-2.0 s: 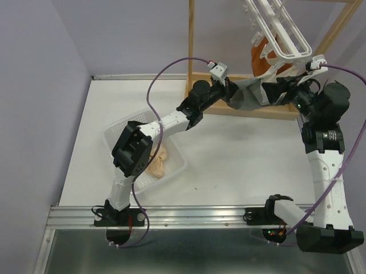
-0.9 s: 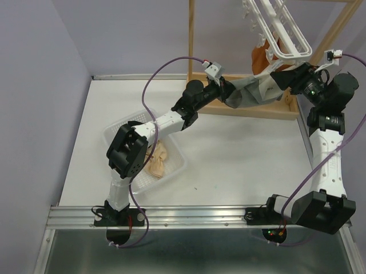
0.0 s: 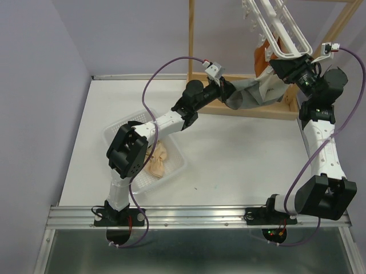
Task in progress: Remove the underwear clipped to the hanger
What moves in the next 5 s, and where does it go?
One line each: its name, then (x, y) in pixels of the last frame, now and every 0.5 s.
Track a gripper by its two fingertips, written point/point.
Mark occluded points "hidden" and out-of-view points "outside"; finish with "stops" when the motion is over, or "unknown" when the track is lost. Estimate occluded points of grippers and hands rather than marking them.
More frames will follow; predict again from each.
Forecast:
grey and cream underwear: (257, 90) (256, 90) (256, 92) (256, 92) (255, 91) (256, 93) (255, 95) (256, 93) (249, 88) stops
robot's left gripper: (238, 85)/(238, 85) (235, 85)/(235, 85) (233, 89)/(233, 89) (233, 88)/(233, 88) (233, 87)/(233, 87) (232, 88)/(232, 88) (229, 87)/(229, 87) (228, 87)/(228, 87) (221, 82)/(221, 82) stops
robot's right gripper: (271, 59)/(273, 60) (272, 60)/(281, 62) (284, 67)/(294, 70) (271, 66)/(279, 68) (267, 58)/(272, 59) (269, 57)/(272, 58) (283, 61)/(297, 62) (294, 68)/(309, 69) (285, 78)/(297, 69) (285, 71)/(297, 58) (279, 69)/(290, 57)

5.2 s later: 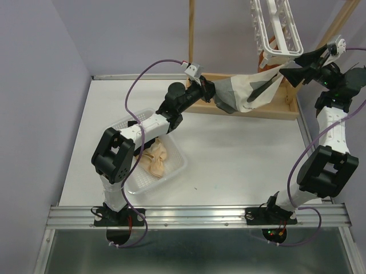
grey and cream underwear: (248, 91) (248, 91) (201, 106) (206, 110) (174, 127) (160, 141) (158, 143) stops
orange underwear: (273, 62) (278, 60) (273, 66) (277, 67) (277, 67) (277, 67) (275, 67) (278, 67) (276, 67) (268, 68) (261, 69)
robot's left gripper: (221, 84)/(221, 84) (221, 84)/(221, 84) (220, 84)/(220, 84) (207, 83)/(207, 83) (167, 96)/(167, 96) (146, 121)/(147, 121) (127, 127)/(148, 123) (123, 124)/(143, 120) (135, 115)/(154, 114) (171, 111)/(188, 115) (218, 92)/(234, 103)
robot's right gripper: (280, 68)/(289, 57) (283, 65)/(287, 60) (285, 61)/(287, 59) (280, 71)/(295, 59) (275, 90)/(292, 83) (273, 101)/(290, 95) (276, 98)/(294, 93) (278, 86)/(296, 82) (278, 71)/(292, 68) (275, 71)/(275, 71) (253, 72)/(253, 72)

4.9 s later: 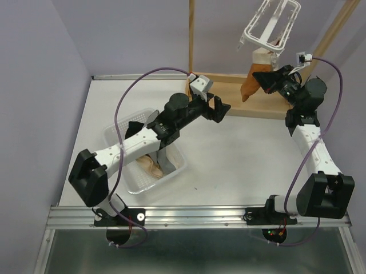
orange underwear: (261, 70) (263, 67) (262, 68) (259, 71) (260, 71) (265, 73) (268, 74) (270, 74) (274, 72) (271, 71) (267, 71)
robot's left gripper: (213, 95)/(230, 105) (237, 83)/(252, 95) (248, 87)/(248, 87) (239, 86)/(239, 86) (244, 86)/(244, 86) (258, 92)/(258, 92) (267, 88)/(267, 88) (269, 93)/(269, 93) (269, 94)/(269, 94) (262, 97)/(262, 97) (251, 86)/(251, 86)
robot's right gripper: (254, 72)/(254, 72) (246, 72)/(246, 72) (244, 72)/(244, 72) (248, 73)/(256, 72) (265, 59)/(277, 62) (275, 49)/(287, 53) (274, 46)/(286, 50) (273, 48)/(285, 50) (280, 47)/(293, 49) (311, 42)/(323, 47) (296, 42)/(311, 38)

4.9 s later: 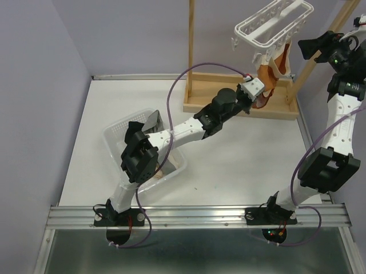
orange underwear: (271, 73) (252, 64) (250, 68) (249, 68) (249, 68) (247, 72) (227, 80) (237, 79) (236, 80) (239, 83) (239, 84)
robot's left gripper: (259, 92)/(259, 92) (232, 73)/(232, 73) (227, 72)/(227, 72) (227, 73)/(227, 73) (227, 74)/(227, 74) (228, 72)/(228, 72) (228, 72)/(228, 72) (229, 74)/(229, 74) (233, 77)/(233, 77) (235, 77)/(235, 77) (236, 77)/(236, 77)
robot's right gripper: (299, 41)/(313, 40) (287, 54)/(300, 44) (283, 56)/(294, 44) (280, 45)/(291, 31) (276, 43)/(287, 30) (280, 38)/(283, 35) (279, 41)/(284, 35) (273, 56)/(285, 42) (262, 67)/(270, 55) (252, 58)/(259, 51) (252, 52)/(258, 48)

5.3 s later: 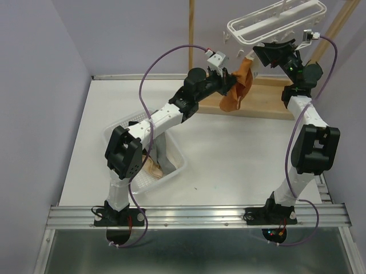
orange underwear: (238, 85) (238, 86) (236, 86) (224, 94) (209, 101) (191, 104) (158, 123) (144, 142) (145, 150) stops
robot's left gripper: (237, 78)/(237, 78) (237, 79)/(237, 79) (235, 80)/(235, 80) (228, 79)/(228, 79) (218, 84)/(218, 84) (190, 86)/(190, 86) (138, 100)/(138, 100) (135, 128)/(135, 128) (138, 149)/(143, 144) (123, 129)/(138, 117) (108, 116)/(129, 110)
robot's right gripper: (254, 46)/(259, 43) (255, 43)/(256, 42) (255, 43)/(256, 43) (254, 44)/(255, 43) (252, 49)/(256, 45) (257, 72)/(264, 66) (257, 102)/(271, 96) (256, 116)/(271, 112) (258, 118)/(275, 114) (262, 120)/(280, 118) (284, 111)/(303, 119)

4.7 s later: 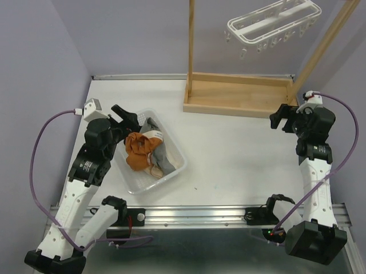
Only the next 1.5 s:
robot's left gripper: (118, 126)/(135, 115) (101, 114)/(123, 107) (103, 118)/(125, 111) (104, 118)/(125, 112)
robot's right gripper: (270, 115)/(289, 116) (290, 112)/(310, 122) (296, 113)/(316, 124) (296, 113)/(315, 126)

